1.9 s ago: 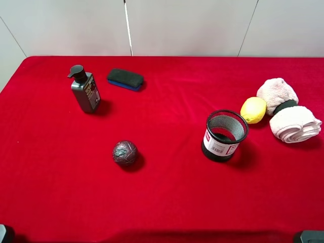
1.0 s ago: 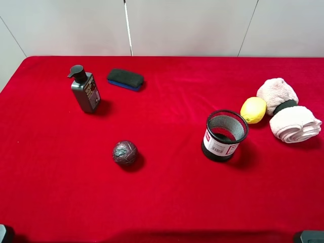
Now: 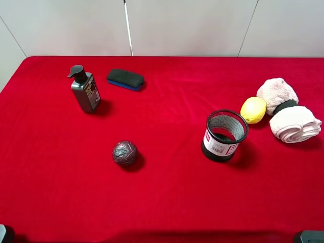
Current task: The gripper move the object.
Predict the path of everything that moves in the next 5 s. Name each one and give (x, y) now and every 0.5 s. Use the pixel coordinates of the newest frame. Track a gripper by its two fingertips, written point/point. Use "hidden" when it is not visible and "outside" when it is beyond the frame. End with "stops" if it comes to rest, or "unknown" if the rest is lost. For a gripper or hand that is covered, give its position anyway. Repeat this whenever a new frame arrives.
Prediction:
black robot gripper: outside outside outside outside (1, 78)/(1, 87) (22, 75)/(20, 83) (56, 70)/(54, 78) (78, 73)/(75, 81) (89, 76)/(87, 84) (94, 80)/(91, 88) (100, 86)/(96, 94)

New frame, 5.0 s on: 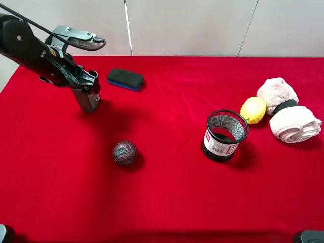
dark grey pump bottle: (85, 90) (85, 90) (85, 90) (85, 90) (85, 91) (85, 91) (86, 89) (97, 79) (124, 69) (164, 67) (190, 78)
black robot gripper: (100, 86)/(97, 94) (101, 85)/(98, 93) (101, 84)/(97, 92) (99, 84)/(96, 91) (96, 85)/(93, 90) (96, 85)/(93, 90) (97, 82)/(94, 88) (108, 72)/(105, 78) (134, 63)/(132, 68) (173, 61)/(171, 67) (199, 71)/(197, 77)

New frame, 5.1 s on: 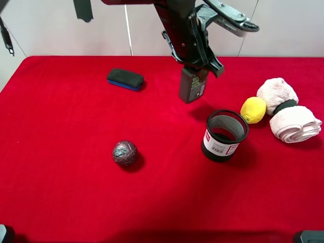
dark grey pump bottle: (194, 80) (195, 88) (196, 89) (200, 82) (203, 78) (202, 82) stops
black robot gripper: (202, 73)/(201, 79) (204, 83)/(203, 88) (205, 85)/(204, 91) (208, 80)/(206, 85) (211, 77)/(208, 83) (208, 83)/(206, 89) (207, 87)/(204, 92) (207, 87)/(204, 92) (208, 86)/(204, 93) (213, 85)/(203, 97) (213, 74)/(202, 85)

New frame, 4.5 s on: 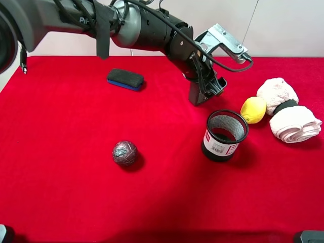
black robot gripper: (214, 85)/(202, 97) (213, 74)/(202, 84) (212, 62)/(202, 71) (171, 65)/(162, 71) (121, 74)/(113, 79) (47, 110)/(40, 117) (9, 136)/(3, 143) outside outside outside outside

